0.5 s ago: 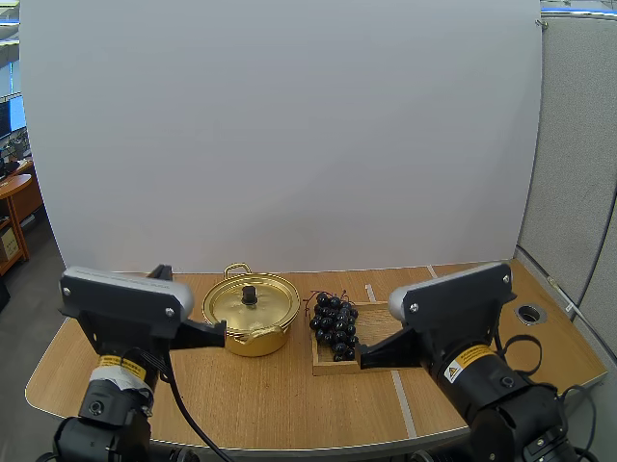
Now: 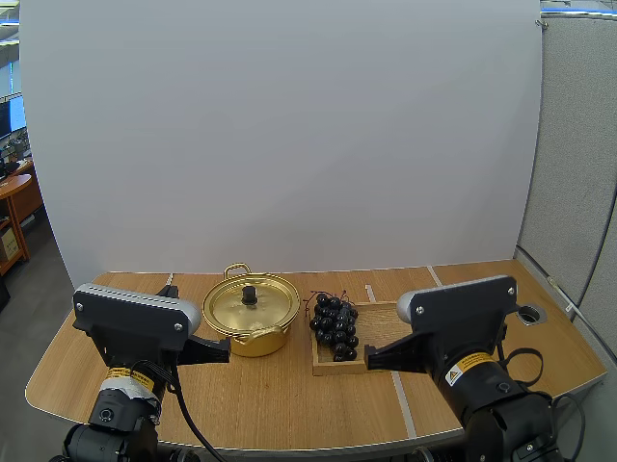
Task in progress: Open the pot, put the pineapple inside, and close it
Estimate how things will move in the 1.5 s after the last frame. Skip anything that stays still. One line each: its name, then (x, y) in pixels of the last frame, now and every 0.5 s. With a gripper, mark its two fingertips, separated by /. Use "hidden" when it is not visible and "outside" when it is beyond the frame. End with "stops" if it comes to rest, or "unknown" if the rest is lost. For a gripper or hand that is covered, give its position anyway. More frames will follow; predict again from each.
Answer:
left gripper: (108, 292)/(171, 287) (123, 318)/(182, 319) stops
right gripper: (413, 304)/(472, 292) (404, 329)/(462, 319) stops

